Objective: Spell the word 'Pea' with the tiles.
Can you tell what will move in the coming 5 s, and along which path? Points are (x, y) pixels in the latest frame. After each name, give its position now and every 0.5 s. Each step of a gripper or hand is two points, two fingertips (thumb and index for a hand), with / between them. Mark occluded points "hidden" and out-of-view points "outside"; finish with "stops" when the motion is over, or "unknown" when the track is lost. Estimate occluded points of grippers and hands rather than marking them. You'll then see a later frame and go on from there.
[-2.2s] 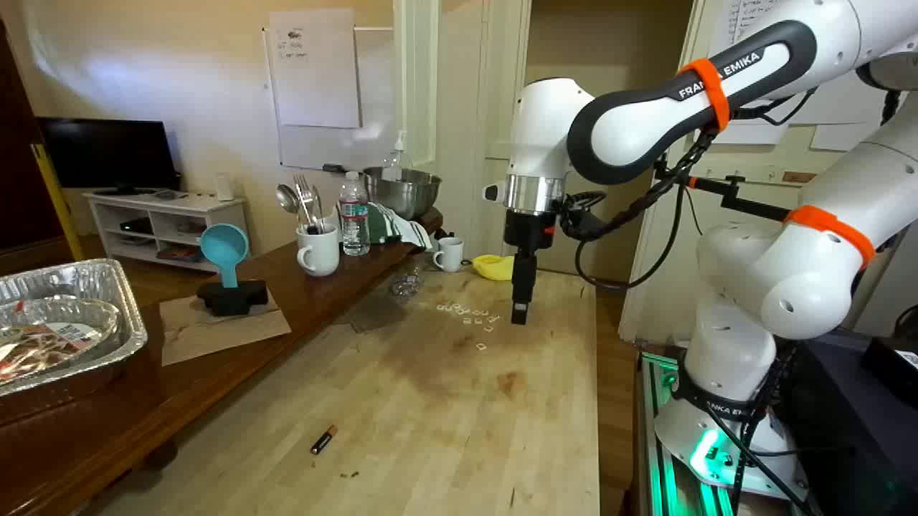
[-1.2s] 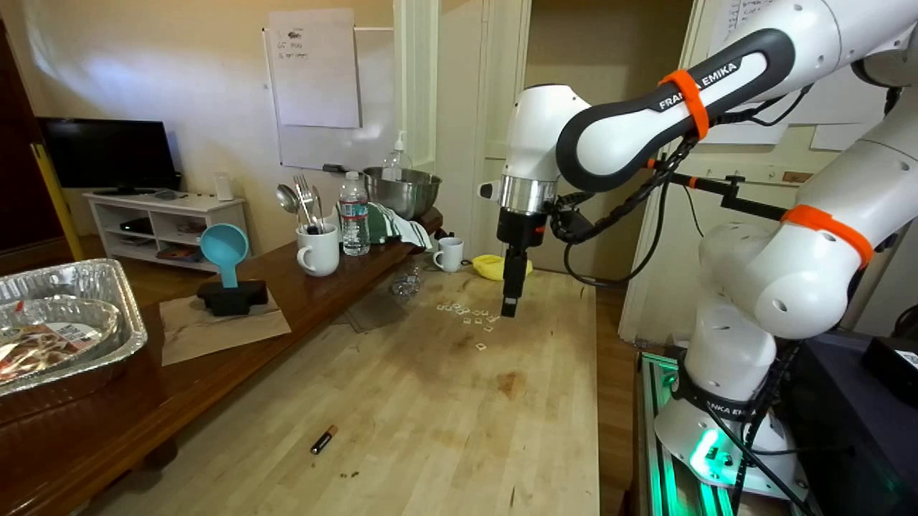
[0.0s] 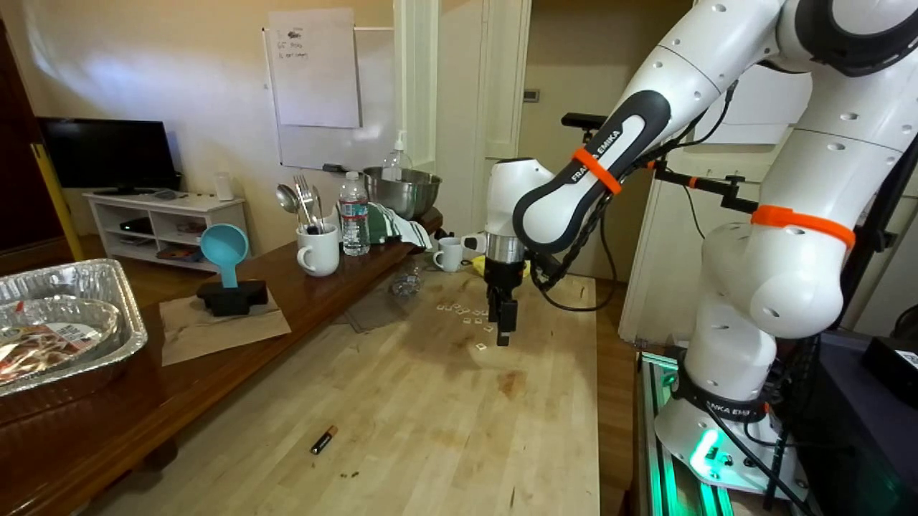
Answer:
gripper: (493, 322)/(502, 344) (491, 322)/(502, 345) (486, 336)/(495, 353) (484, 345)/(486, 348) (480, 345)/(480, 345) (477, 345)/(477, 346) (470, 347)/(470, 347) (468, 347)/(467, 347) (466, 346)/(466, 346) (465, 338)/(465, 338) (484, 331)/(484, 331)

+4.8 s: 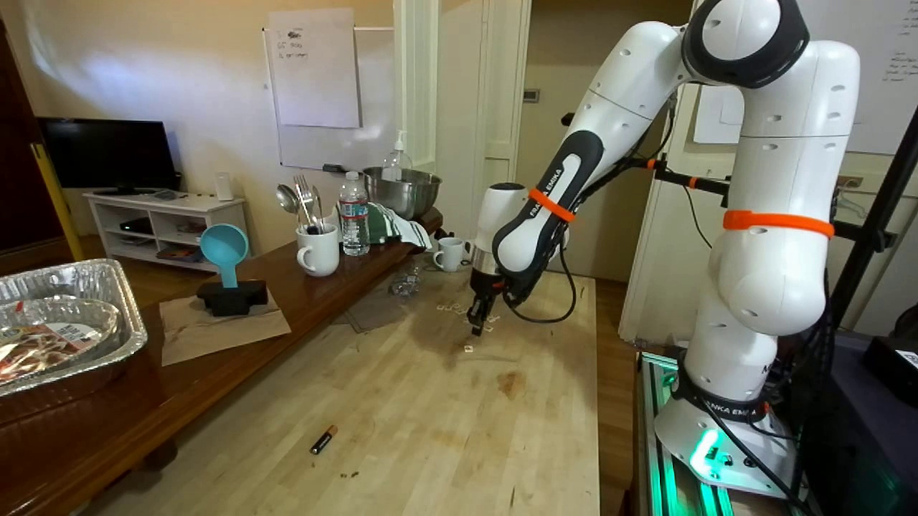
small cream letter tile: (488, 328) (488, 328) (488, 328) (488, 328) (487, 328) (480, 332) (473, 338) stops
gripper: (476, 334)/(476, 334) (489, 328)/(489, 328) (493, 324)/(493, 324) (490, 322)/(490, 323) (488, 326)/(488, 326) (482, 328)/(482, 329) (474, 334)/(474, 334) (471, 337)/(471, 337) stops

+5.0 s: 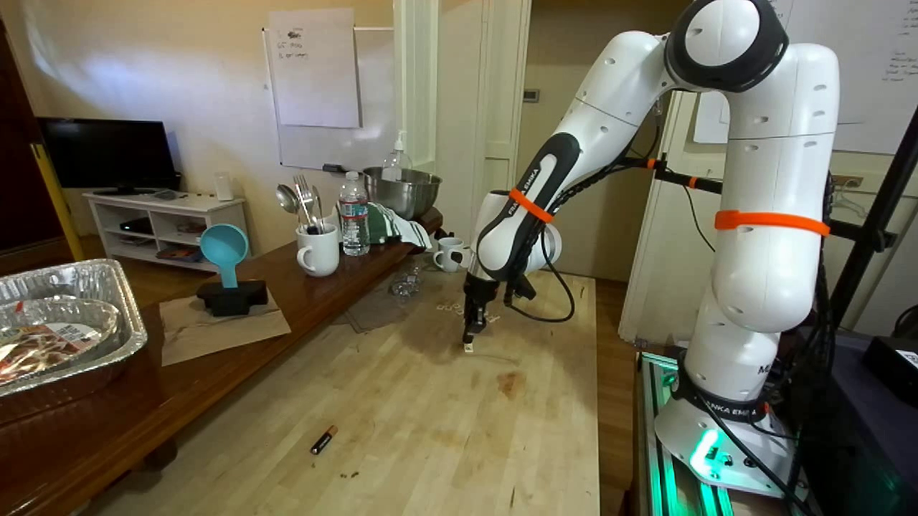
human hand: outside outside outside outside outside outside (904, 219)/(915, 232) (895, 230)/(914, 244) (892, 235)/(912, 249) (894, 238)/(913, 253) (904, 242)/(916, 256)
gripper: (467, 341)/(467, 341) (467, 341)/(467, 341) (467, 341)/(467, 342) (467, 341)/(467, 342) (466, 338)/(466, 338) (467, 329)/(467, 329) (479, 316)/(479, 316) stops

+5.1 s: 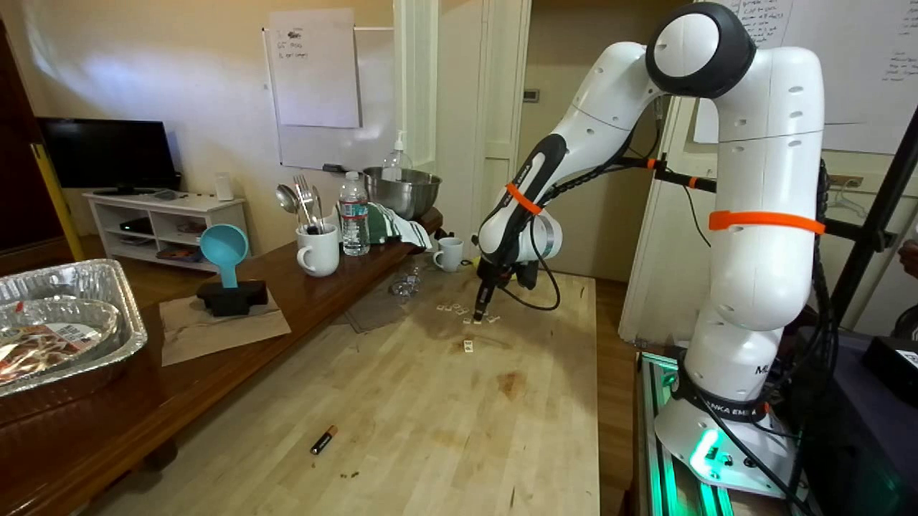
small cream letter tile: (478, 321) (475, 324) (473, 327) (470, 331) (469, 334) (468, 337) stops
gripper: (477, 318)/(477, 319) (475, 320)/(475, 320) (471, 323)/(471, 323) (469, 326)/(469, 326) (467, 330)/(467, 330) (467, 334)/(467, 334) stops

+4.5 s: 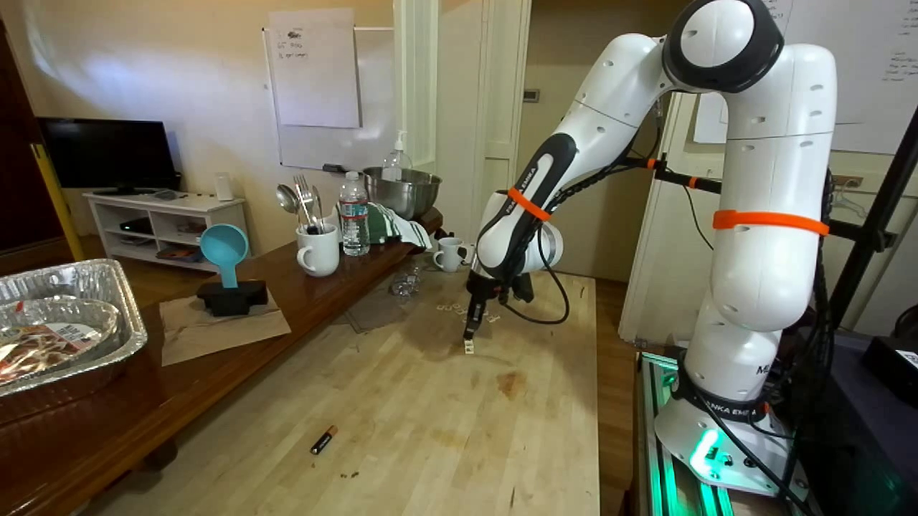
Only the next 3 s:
gripper: (467, 337)/(467, 337) (468, 338)/(468, 339) (468, 340)/(468, 340) (468, 339)/(468, 339) (467, 335)/(467, 338) (466, 326)/(467, 341) (469, 319)/(471, 341)

